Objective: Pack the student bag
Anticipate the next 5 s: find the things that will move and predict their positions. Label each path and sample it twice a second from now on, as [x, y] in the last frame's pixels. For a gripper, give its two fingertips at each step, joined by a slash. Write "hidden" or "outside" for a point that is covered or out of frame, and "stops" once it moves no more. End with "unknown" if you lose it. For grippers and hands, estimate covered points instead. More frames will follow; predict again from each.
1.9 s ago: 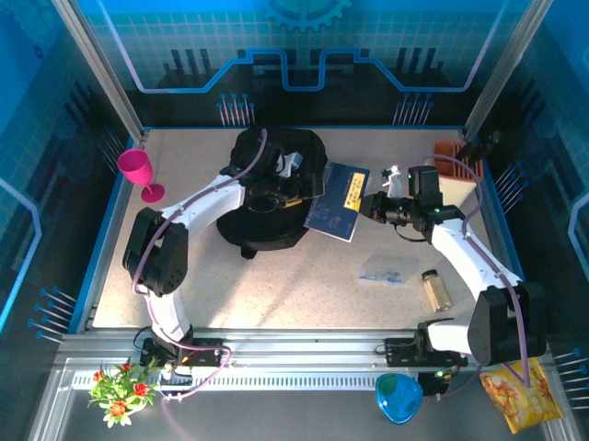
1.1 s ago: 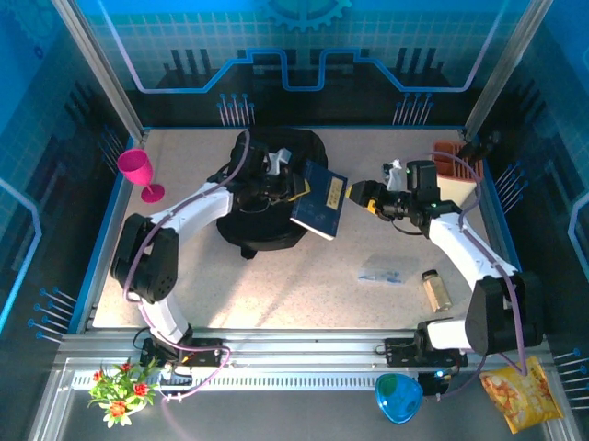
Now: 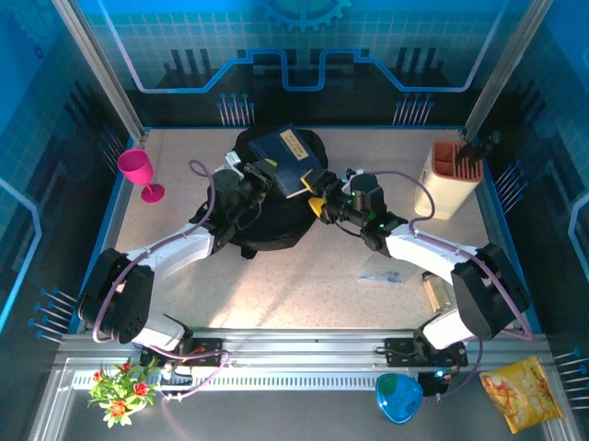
black backpack: [273, 189] [274, 189] [274, 189] [277, 188] [290, 186] [290, 186] [290, 186] [294, 190] [293, 192] [295, 192] [300, 191]
dark blue book: [286, 161] [308, 168] [329, 175] [352, 182] [376, 185] [384, 188] [391, 191] [376, 205] [357, 212] [355, 208] [330, 210]
robot's left gripper: [274, 165]/[274, 163] [273, 168]/[274, 162] [259, 210]/[276, 198] [283, 227]/[302, 220] [315, 214]/[334, 213] [322, 212]/[333, 214] [327, 219]/[331, 220] [328, 189]/[328, 189] [331, 171]/[331, 171] [334, 169]/[334, 169] [339, 166]/[340, 166]
robot's right gripper: [304, 179]/[310, 199] [299, 181]/[300, 186] [336, 185]/[337, 187] [361, 196]/[362, 197] [390, 198]/[392, 199] [399, 203]/[401, 205] [399, 204]/[400, 205] [396, 214]/[397, 216] [361, 225]/[363, 226] [372, 219]/[374, 220] [337, 224]/[339, 226]

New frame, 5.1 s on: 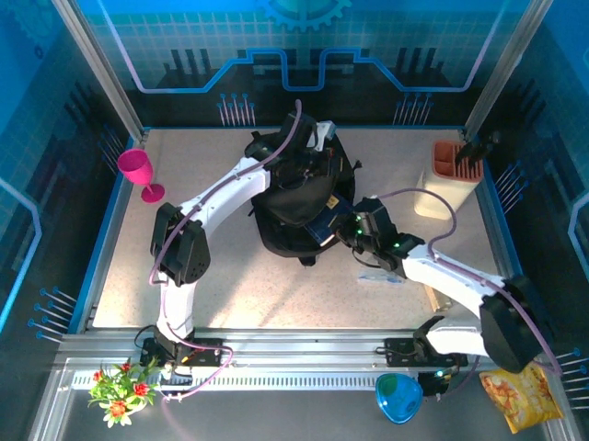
black backpack: [301, 191] [300, 191] [300, 191] [302, 192] [302, 192] [302, 192] [298, 190] [290, 188] [283, 185] [287, 188] [289, 189]
dark blue book: [323, 210] [306, 194] [304, 190] hidden hidden hidden hidden hidden hidden hidden hidden
robot's left gripper: [340, 166]/[340, 166] [337, 163]/[337, 163] [334, 166]/[334, 165] [298, 186]/[314, 180] [245, 200]/[255, 193] [251, 190]/[257, 185] [251, 192]/[257, 187] [257, 193]/[259, 191] [252, 197]/[252, 197] [265, 216]/[265, 215] [267, 215]/[267, 215]
robot's right gripper: [334, 224]/[335, 225] [316, 206]/[317, 208] [327, 202]/[334, 214] [353, 212]/[370, 226] [337, 231]/[355, 244] [329, 236]/[343, 246] [330, 230]/[340, 237] [331, 231]/[340, 237] [334, 193]/[343, 197] [351, 177]/[370, 183] [301, 234]/[320, 233]

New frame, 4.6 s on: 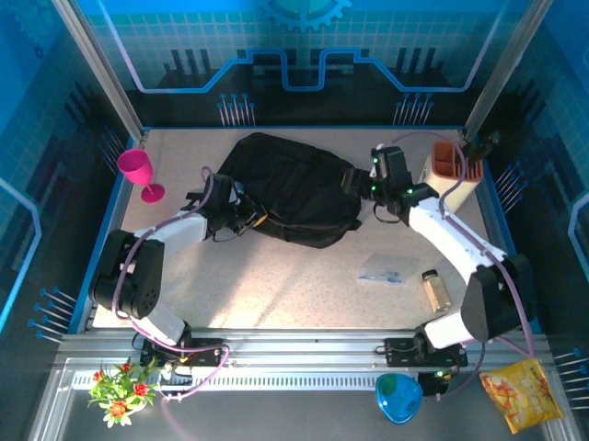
black backpack: [289, 189] [290, 189] [290, 189] [290, 189] [293, 188] [297, 184] [293, 178] [277, 179] [275, 181] stops
robot's left gripper: [266, 215]/[266, 215] [268, 215]/[268, 215] [268, 215]/[268, 215] [268, 215]/[268, 215] [267, 215]/[268, 214] [268, 207]/[268, 206] [245, 200]/[259, 191] [238, 232]/[251, 214] [254, 233]/[263, 216] [262, 230]/[263, 229] [260, 230]/[260, 229]
robot's right gripper: [349, 180]/[369, 185] [294, 241]/[312, 240] [282, 239]/[296, 238] [286, 234]/[292, 234] [320, 237]/[320, 237] [360, 227]/[360, 227] [338, 211]/[339, 211] [281, 219]/[281, 219] [273, 236]/[273, 236] [305, 239]/[306, 239] [337, 227]/[338, 227]

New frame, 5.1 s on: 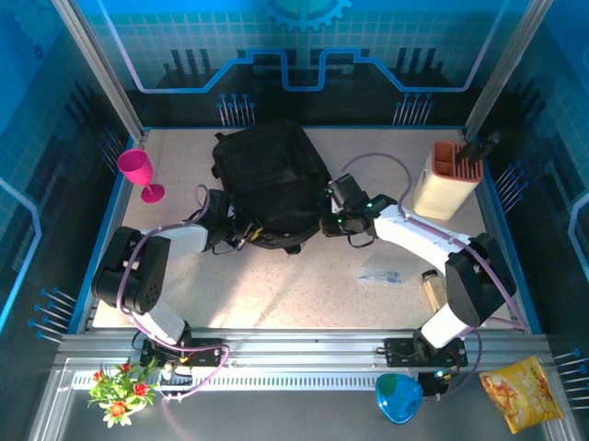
black backpack: [273, 184] [273, 184] [273, 184] [273, 184] [275, 182] [277, 181] [275, 185] [273, 188] [273, 188] [274, 191] [281, 202]
robot's left gripper: [260, 229]/[260, 229] [261, 229]/[262, 228] [263, 226]/[263, 226] [262, 225]/[262, 225] [262, 220]/[262, 220] [233, 211]/[244, 200] [221, 246]/[233, 227] [242, 239]/[246, 231] [246, 237]/[247, 236] [247, 242]/[248, 241] [249, 253]/[251, 251]
robot's right gripper: [326, 227]/[332, 226] [275, 225]/[290, 218] [283, 235]/[286, 234] [308, 221]/[308, 221] [323, 209]/[324, 209] [290, 219]/[291, 219] [262, 230]/[262, 230] [269, 236]/[269, 236] [308, 223]/[308, 223] [326, 198]/[327, 198] [327, 199]/[328, 199]

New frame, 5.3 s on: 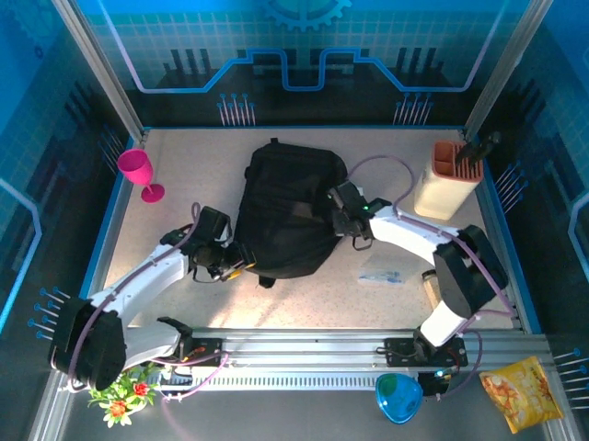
clear plastic pencil case: [381, 277] [381, 277] [381, 277] [381, 277] [381, 277] [381, 277] [381, 277] [380, 276] [376, 268] [371, 266] [368, 265]
robot's left gripper: [241, 271]/[252, 264] [268, 215]/[286, 212] [303, 196]/[315, 196] [310, 200]/[312, 201] [295, 198]/[295, 198] [245, 207]/[245, 207] [219, 213]/[243, 205] [211, 213]/[244, 206] [212, 213]/[244, 206] [214, 214]/[246, 207] [245, 234]/[271, 231]
robot's right gripper: [347, 223]/[350, 223] [342, 206]/[365, 210] [341, 213]/[363, 220] [337, 219]/[356, 225] [342, 221]/[356, 225] [338, 209]/[353, 212] [357, 232]/[384, 241] [361, 270]/[390, 288] [361, 260]/[387, 276] [359, 265]/[382, 272] [360, 276]/[375, 278]

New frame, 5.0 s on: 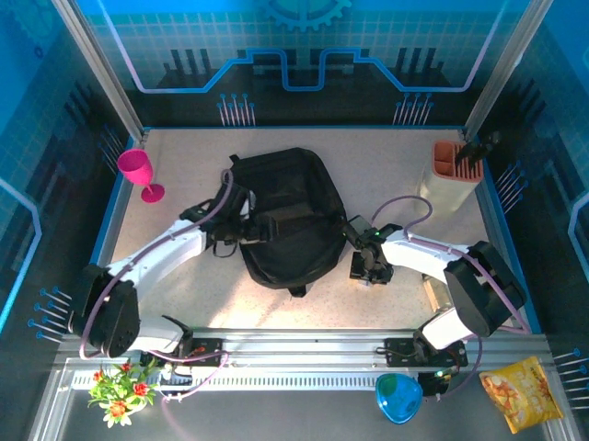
black backpack: [287, 218] [294, 215] [297, 213] [297, 213] [297, 213] [297, 213] [297, 213] [297, 213] [297, 213] [299, 214] [303, 216]
clear plastic pencil case: [368, 265] [365, 245] [345, 214] [323, 212] [311, 209] [306, 196] [306, 186] [308, 183] [322, 195] [321, 203] [312, 209]
robot's left gripper: [246, 235]/[272, 232] [284, 257]/[306, 253] [294, 234]/[313, 225] [304, 210]/[316, 201] [312, 209]/[315, 206] [305, 193]/[307, 189] [304, 182]/[305, 179] [296, 182]/[300, 173] [270, 211]/[282, 204] [288, 220]/[294, 219] [296, 229]/[302, 229]
robot's right gripper: [360, 275]/[375, 278] [366, 256]/[381, 258] [339, 226]/[353, 225] [318, 225]/[330, 222] [308, 227]/[321, 223] [310, 202]/[325, 209] [308, 190]/[313, 198] [311, 190]/[312, 193] [329, 206]/[332, 209] [324, 205]/[328, 208] [319, 224]/[323, 227]

